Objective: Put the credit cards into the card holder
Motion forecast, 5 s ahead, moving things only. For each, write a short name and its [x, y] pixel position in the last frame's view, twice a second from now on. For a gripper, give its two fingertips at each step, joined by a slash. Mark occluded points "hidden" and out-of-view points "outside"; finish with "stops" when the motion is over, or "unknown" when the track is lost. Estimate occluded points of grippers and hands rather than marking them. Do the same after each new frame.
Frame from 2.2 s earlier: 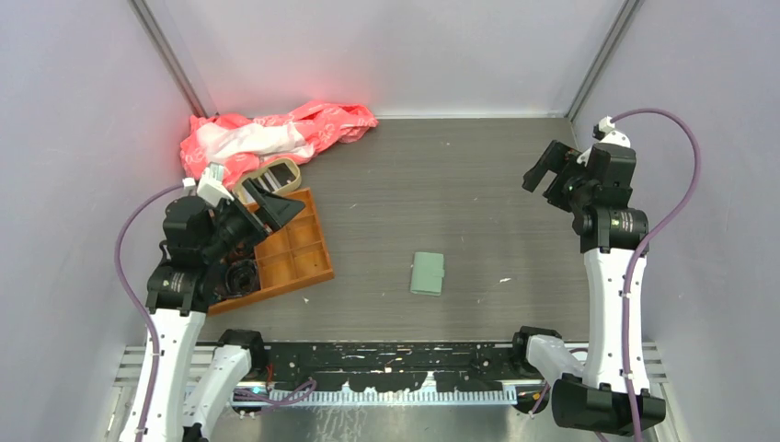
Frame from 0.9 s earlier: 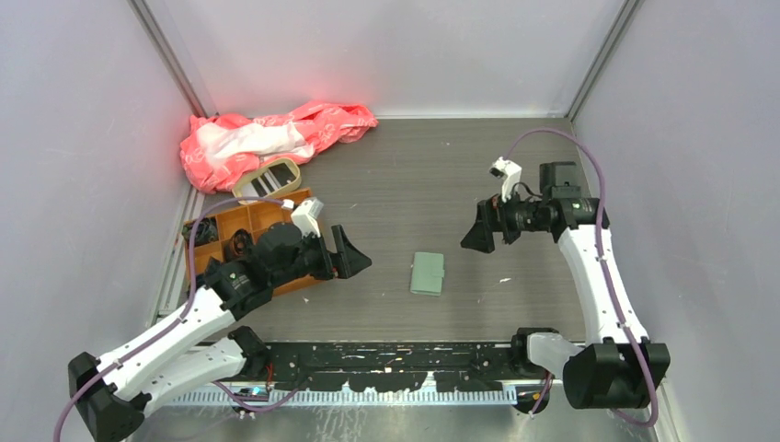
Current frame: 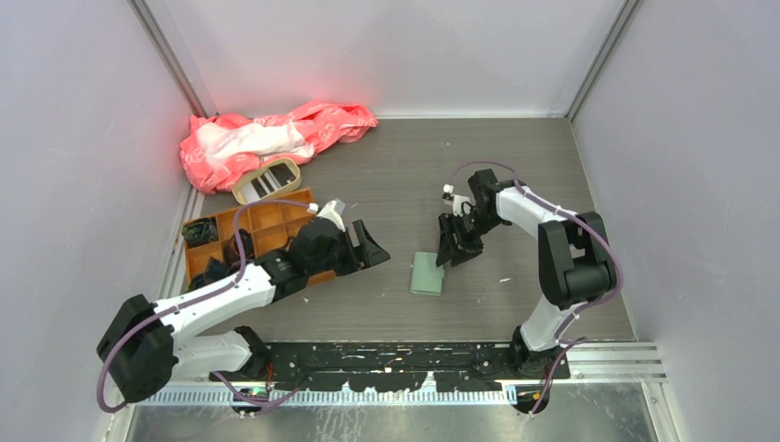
green card holder wallet: [428, 274] [428, 274] [421, 271] [415, 265] [412, 271] [401, 254] [385, 230] [390, 238] [391, 232] [393, 231] [400, 253]
robot's left gripper: [367, 262]/[388, 255] [368, 266]/[390, 259] [371, 270]/[392, 262] [375, 257]/[391, 256] [397, 259]/[405, 261] [389, 248]/[389, 248] [367, 232]/[368, 231] [372, 238]/[372, 236] [375, 229]/[375, 228] [369, 239]/[367, 223] [350, 244]/[361, 234]
robot's right gripper: [437, 264]/[450, 265] [433, 267]/[443, 269] [432, 263]/[432, 263] [427, 251]/[427, 251] [424, 262]/[424, 262] [428, 259]/[431, 238] [425, 258]/[425, 233] [425, 249]/[417, 211] [406, 257]/[401, 220] [400, 232]/[400, 230] [424, 260]/[423, 257]

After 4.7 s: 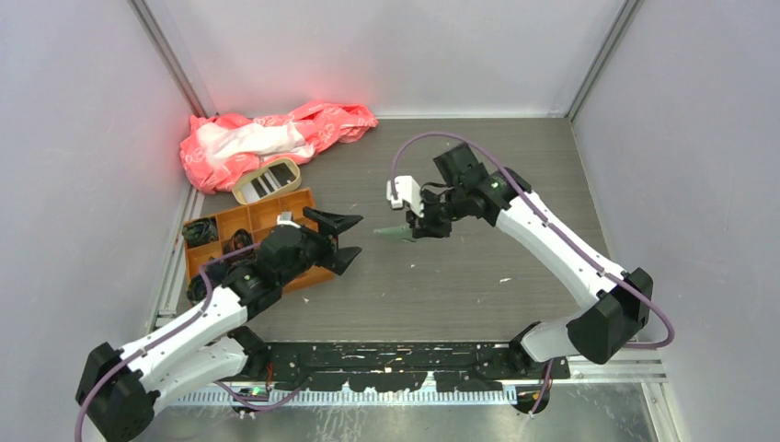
green card holder wallet: [395, 233] [405, 272] [408, 280] [384, 253] [382, 234] [383, 236] [381, 237] [382, 239] [395, 248] [409, 256] [420, 264]
robot's left gripper: [360, 247]/[360, 217] [365, 247]/[378, 254] [404, 270]/[406, 273] [379, 243]/[380, 243] [374, 226]/[375, 225] [376, 229]/[377, 228] [377, 231]/[378, 230] [373, 232]/[375, 230] [364, 258]/[380, 245] [376, 267]/[395, 257] [391, 265]/[407, 259]
robot's right gripper: [413, 234]/[413, 232] [419, 270]/[418, 268] [416, 274]/[415, 272] [428, 236]/[430, 208] [398, 240]/[401, 220] [389, 245]/[393, 226] [390, 238]/[390, 237] [400, 231]/[400, 231] [414, 240]/[414, 240] [433, 252]/[433, 252] [417, 235]/[418, 235]

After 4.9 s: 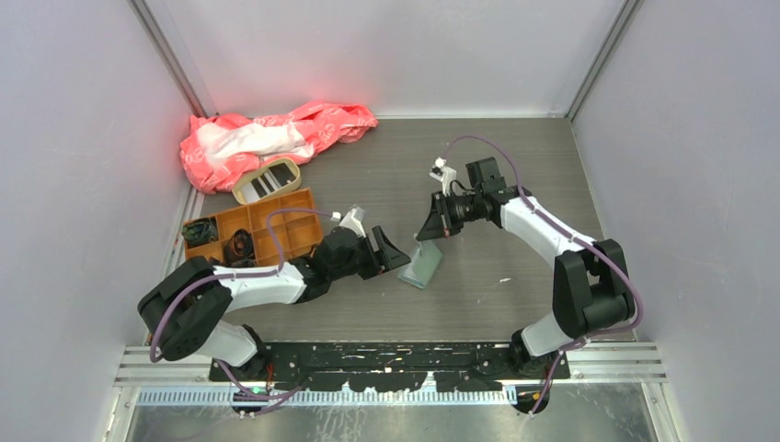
green card holder wallet: [420, 264] [415, 263] [420, 263] [426, 264] [430, 266] [432, 268] [434, 270] [437, 269] [444, 269] stops
robot's left gripper: [392, 265]/[408, 258] [373, 264]/[392, 259] [378, 267]/[396, 263] [393, 270]/[406, 267] [390, 260]/[403, 256] [395, 265]/[407, 261] [399, 268]/[409, 264] [408, 269]/[409, 268] [417, 262]/[417, 262] [420, 263]/[420, 263] [423, 258]/[423, 257]
robot's right gripper: [419, 237]/[419, 237] [423, 246]/[423, 246] [443, 260]/[444, 259] [461, 269]/[462, 268] [464, 268]/[465, 268] [468, 267]/[469, 266] [471, 267]/[472, 266] [470, 267]/[472, 266] [472, 262]/[486, 255] [460, 255]/[468, 249] [457, 272]/[459, 271]

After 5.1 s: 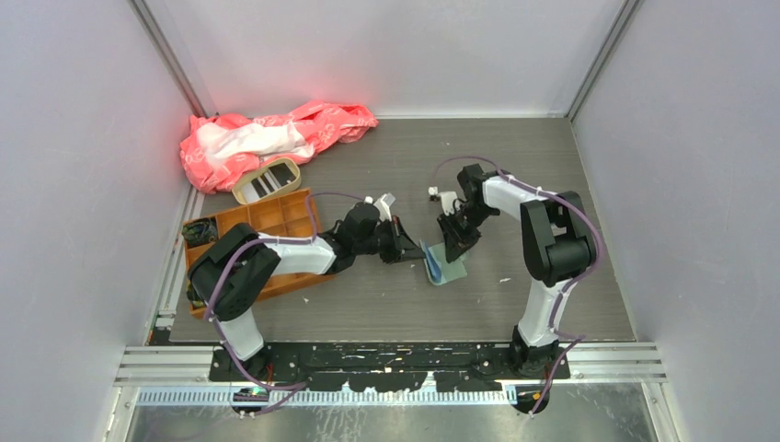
green card holder wallet: [444, 263] [444, 259] [436, 260] [434, 261] [435, 261] [431, 261] [413, 261] [410, 269] [424, 272] stops
robot's left gripper: [424, 255]/[425, 255] [429, 246]/[429, 246] [435, 242]/[436, 241] [400, 242]/[410, 240] [396, 276]/[408, 269] [410, 263]/[411, 262] [395, 249]/[396, 249] [393, 259]/[394, 258] [406, 261]/[411, 259] [410, 258]/[413, 256] [403, 264]/[404, 263]
robot's right gripper: [448, 261]/[450, 260] [446, 245]/[458, 242] [441, 253]/[458, 248] [452, 260]/[457, 258] [452, 260]/[457, 259] [446, 261]/[456, 258] [436, 250]/[445, 246] [418, 262]/[421, 262] [425, 260]/[427, 260] [425, 260]/[428, 260] [436, 251]/[443, 249]

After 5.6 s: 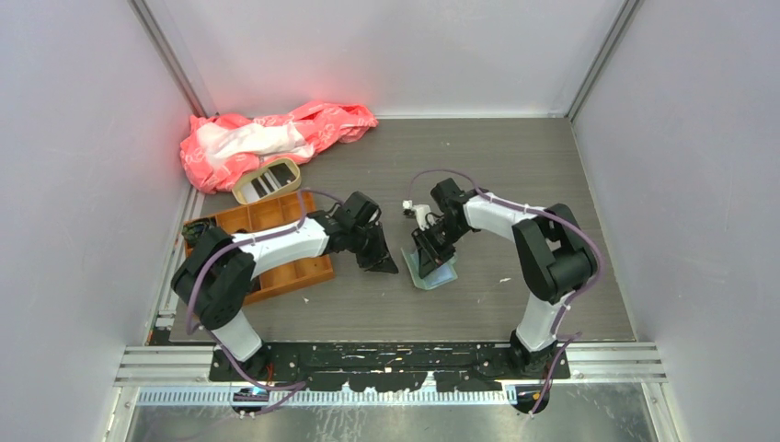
green card holder wallet: [430, 269] [425, 271] [419, 272] [414, 275] [418, 271] [420, 267] [421, 266] stops
beige oval tray of cards: [267, 181] [267, 181] [267, 181] [267, 181] [267, 181] [267, 181] [268, 181] [270, 181] [308, 186] [346, 201] [366, 216]
orange wooden compartment organizer: [257, 252] [257, 252] [257, 252] [257, 252] [257, 252] [257, 252] [257, 252] [257, 252] [258, 257] [258, 263] [258, 267]
robot's left gripper: [396, 271]/[396, 270] [390, 268]/[393, 267] [381, 261]/[383, 260] [394, 267]/[395, 267] [389, 271]/[391, 270] [305, 199]/[320, 194] [296, 174]/[311, 170] [296, 174]/[306, 170] [335, 181]/[337, 180] [392, 216]/[395, 215] [393, 216]/[406, 213]
robot's right gripper: [422, 275]/[424, 274] [406, 282]/[414, 277] [401, 284]/[405, 284] [402, 283]/[404, 283] [412, 275]/[416, 273] [411, 270]/[414, 268] [415, 266]/[419, 264] [415, 266]/[419, 263] [418, 263]/[422, 260] [428, 257]/[433, 255] [427, 258]/[430, 257]

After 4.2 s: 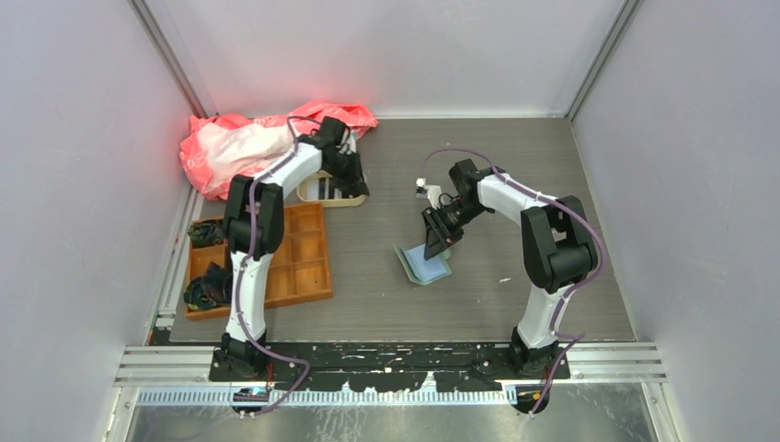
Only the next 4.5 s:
beige oval tray of cards: [331, 189] [360, 211] [366, 216] [367, 215] [367, 215] [371, 216] [378, 216] [382, 217] [387, 217] [391, 217]
robot's left gripper: [366, 195]/[369, 194] [398, 225]/[403, 223] [382, 195]/[400, 191] [347, 207]/[370, 201] [350, 213]/[373, 208] [368, 218]/[381, 212] [380, 215]/[390, 208] [390, 214]/[397, 208] [393, 219]/[398, 215] [398, 220]/[399, 219]

